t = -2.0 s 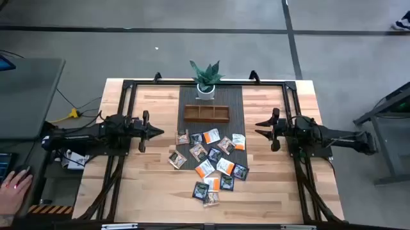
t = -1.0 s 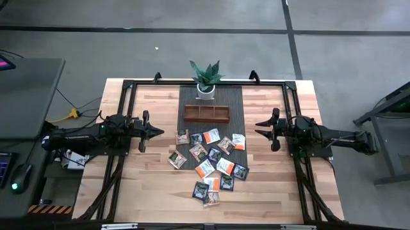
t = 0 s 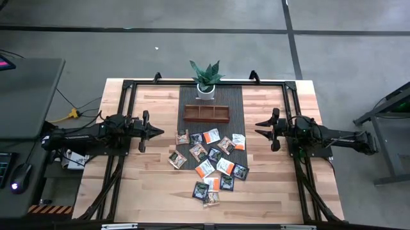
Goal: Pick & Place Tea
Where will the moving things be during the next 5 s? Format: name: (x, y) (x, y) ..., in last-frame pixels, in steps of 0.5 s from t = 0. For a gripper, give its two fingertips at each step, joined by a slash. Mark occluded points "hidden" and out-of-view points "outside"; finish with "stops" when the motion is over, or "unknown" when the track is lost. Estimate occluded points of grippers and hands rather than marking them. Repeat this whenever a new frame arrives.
robot's right gripper: (255, 130)/(255, 125) (255, 131)/(255, 125) (255, 131)/(255, 125) (255, 132)/(255, 127) (255, 132)/(255, 127) (255, 128)/(255, 123) (257, 125)/(257, 119) (247, 130)/(248, 125) (242, 132)/(244, 127) (242, 139)/(243, 131) (241, 139)/(242, 131)

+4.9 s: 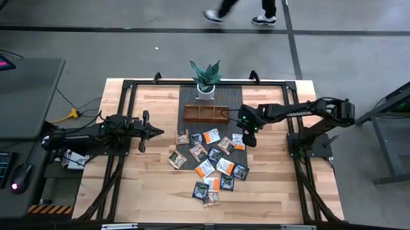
white and orange tea packet: (238, 142) (238, 142) (238, 142) (238, 142) (238, 141) (238, 140) (238, 139) (237, 137) (232, 129) (228, 121) (223, 113)
robot's right gripper: (241, 139)/(243, 131) (241, 139)/(242, 132) (240, 140)/(241, 133) (240, 140)/(241, 133) (240, 142)/(242, 135) (240, 140)/(241, 134) (240, 138)/(240, 136) (238, 136)/(238, 136) (234, 129)/(234, 128) (231, 119)/(231, 119) (226, 109)/(226, 109)

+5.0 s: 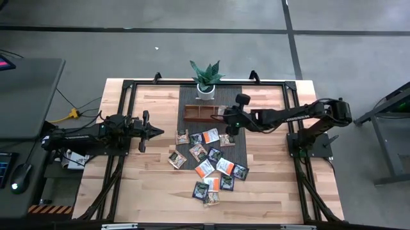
robot's right gripper: (226, 109)/(226, 109) (223, 106)/(223, 106) (221, 107)/(221, 107) (223, 106)/(223, 106) (223, 108)/(224, 104) (221, 112)/(223, 106) (223, 139)/(222, 132) (222, 152)/(218, 146) (225, 168)/(220, 164) (220, 169)/(215, 165) (220, 166)/(214, 162)

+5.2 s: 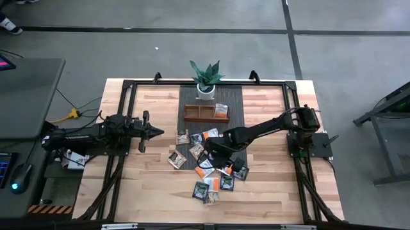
white and orange tea packet: (225, 166) (225, 166) (225, 166) (225, 167) (225, 167) (222, 166) (220, 164) hidden (222, 126) (222, 117) (221, 113)
robot's right gripper: (221, 167)/(215, 163) (222, 169)/(216, 166) (222, 169)/(216, 166) (222, 170)/(217, 167) (220, 169)/(218, 168) (217, 167)/(217, 166) (211, 148)/(211, 148) (217, 130)/(217, 130) (222, 120)/(222, 120) (222, 112)/(222, 112) (220, 107)/(220, 107)

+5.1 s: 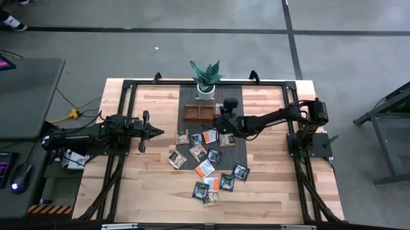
robot's right gripper: (219, 107)/(219, 107) (219, 107)/(219, 107) (219, 109)/(219, 105) (213, 114)/(215, 109) (209, 140)/(211, 136) (213, 134)/(216, 132) (214, 133)/(218, 131) (211, 133)/(215, 131) (212, 134)/(216, 132) (213, 134)/(215, 133) (213, 136)/(213, 136)

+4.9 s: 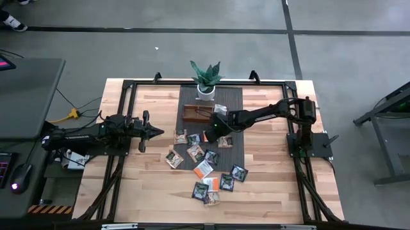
white and orange tea packet: (210, 135) hidden hidden hidden hidden hidden hidden hidden (220, 115) stops
robot's right gripper: (213, 135)/(214, 135) (210, 133)/(210, 133) (219, 116)/(219, 116) (222, 107)/(222, 107) (218, 108)/(218, 108) (218, 114)/(218, 114) (219, 116)/(217, 112) (218, 117)/(218, 111) (214, 146)/(217, 141) (215, 158)/(219, 153) (208, 167)/(215, 160)

